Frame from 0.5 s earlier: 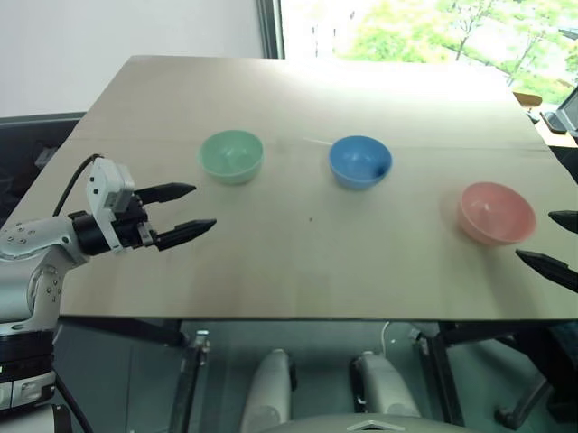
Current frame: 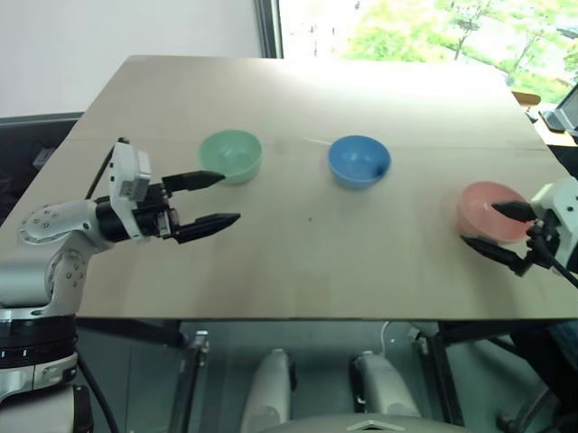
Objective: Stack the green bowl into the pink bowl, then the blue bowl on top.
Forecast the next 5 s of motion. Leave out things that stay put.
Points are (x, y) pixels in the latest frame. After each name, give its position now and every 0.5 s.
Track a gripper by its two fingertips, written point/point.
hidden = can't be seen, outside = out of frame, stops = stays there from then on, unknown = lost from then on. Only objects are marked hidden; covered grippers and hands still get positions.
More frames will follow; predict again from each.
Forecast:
pink bowl: (495, 214) (457, 211) (418, 207) (378, 210) (349, 205) (341, 204) stops
green bowl: (231, 157) (231, 157) (231, 157) (231, 157) (231, 157) (231, 157) (231, 157) (233, 155) (275, 157) (333, 164) (344, 180)
left gripper: (226, 177)/(241, 216) (228, 179)/(244, 220) (231, 182)/(248, 224) (233, 183)/(250, 226) (232, 183)/(253, 222) (227, 168)/(255, 202) (222, 161)/(244, 190) (240, 176)/(249, 188) (277, 184)/(281, 191) (319, 191)/(322, 200) (319, 183)/(324, 202)
right gripper: (491, 206)/(460, 236) (449, 211)/(427, 234) (407, 217)/(395, 232) (364, 228)/(359, 235) (331, 197)/(317, 226) (357, 170)/(331, 209) (406, 188)/(383, 230) (406, 178)/(380, 222) (432, 194)/(402, 235) (463, 213)/(428, 252) (459, 196)/(427, 234)

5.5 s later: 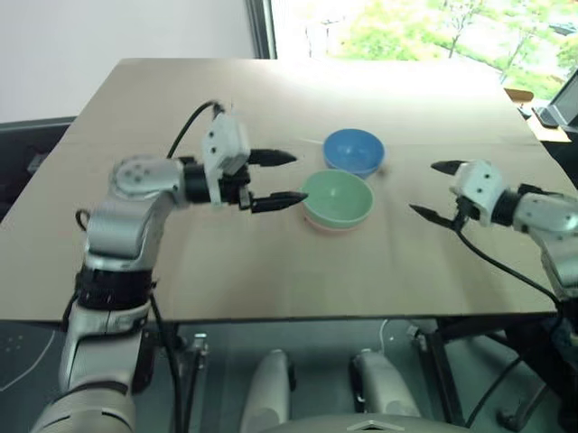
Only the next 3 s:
blue bowl: (354, 154) (354, 154) (360, 152) (356, 159) (343, 177) (341, 184) (340, 187)
left gripper: (297, 159)/(309, 195) (266, 197)/(286, 227) (257, 195)/(282, 223) (258, 191)/(283, 218) (257, 187)/(283, 213) (247, 194)/(272, 221) (238, 201)/(265, 235)
right gripper: (430, 166)/(408, 205) (378, 152)/(377, 191) (376, 170)/(372, 179) (370, 171)/(370, 188) (364, 170)/(368, 200) (425, 181)/(410, 216) (460, 192)/(435, 228)

